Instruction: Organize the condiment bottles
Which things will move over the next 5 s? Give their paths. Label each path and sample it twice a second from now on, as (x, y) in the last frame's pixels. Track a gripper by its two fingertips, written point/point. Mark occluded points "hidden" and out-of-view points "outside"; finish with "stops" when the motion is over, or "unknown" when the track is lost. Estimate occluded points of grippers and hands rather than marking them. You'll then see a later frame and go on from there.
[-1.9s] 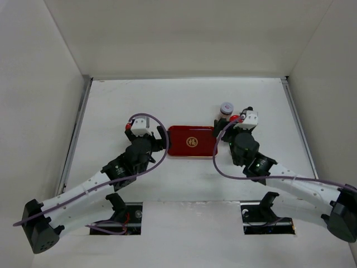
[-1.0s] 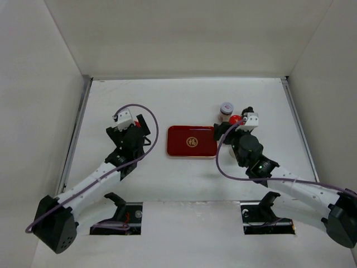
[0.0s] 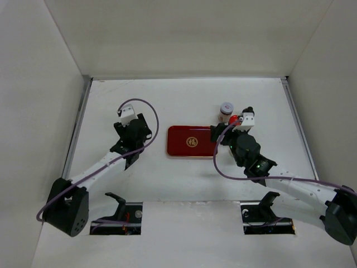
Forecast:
red-lid sauce jar: (234, 128) (234, 128) (234, 128) (234, 128) (233, 128) (232, 128) (215, 124) (194, 132) (196, 126) stops
robot's left gripper: (129, 129)/(141, 124) (163, 124)/(176, 123) (169, 124)/(181, 124) (170, 122)/(182, 122) (168, 118)/(187, 117) (159, 122)/(178, 121) (142, 137)/(161, 134) (133, 141)/(151, 136) (134, 141)/(153, 136) stops
robot's right gripper: (212, 125)/(231, 125) (217, 124)/(228, 124) (219, 122)/(231, 123) (231, 121)/(251, 125) (227, 118)/(246, 121) (228, 121)/(243, 123) (216, 116)/(231, 116) (190, 122)/(204, 119) (190, 113)/(208, 112) (231, 118)/(251, 123) (233, 135)/(252, 139)

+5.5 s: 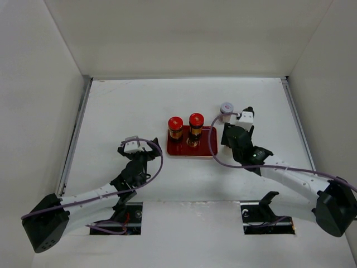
red-lid sauce jar: (196, 126) (196, 126) (195, 124) (194, 124) (193, 124) (189, 123) stops
gray-capped shaker: (230, 143) (210, 128) (208, 126) (210, 126) (207, 126) stops
robot's right gripper: (226, 132)/(241, 134) (204, 116)/(218, 116) (202, 114)/(215, 115) (208, 113)/(222, 114) (203, 116)/(216, 117) (198, 115)/(215, 116) (216, 105)/(228, 107) (218, 104)/(234, 108) (221, 101)/(236, 105) (225, 106)/(241, 110) (224, 109)/(237, 111)

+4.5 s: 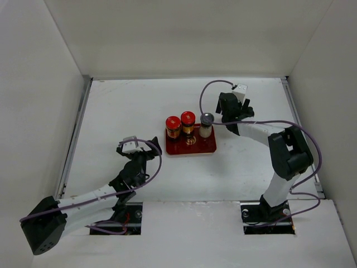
white-lid spice jar: hidden hidden (233, 118) hidden hidden hidden (183, 141) stops
black-capped white bottle: (245, 119) hidden hidden (245, 119) (245, 119) (245, 119) (245, 119) hidden hidden hidden (202, 140)
robot's left gripper: (137, 141)/(155, 137) (136, 140)/(155, 136) (136, 140)/(155, 136) (142, 133)/(159, 129) (145, 134)/(164, 129) (137, 135)/(156, 127) (135, 139)/(155, 132) (136, 137)/(154, 130) (133, 141)/(150, 133) (131, 147)/(146, 138) (133, 147)/(148, 138)
robot's right gripper: (224, 105)/(240, 110) (225, 109)/(237, 112) (232, 107)/(246, 110) (200, 122)/(215, 120) (181, 139)/(194, 135) (185, 130)/(204, 128) (242, 112)/(259, 120) (240, 110)/(256, 117) (231, 122)/(244, 126) (201, 131)/(215, 131) (194, 134)/(212, 134)

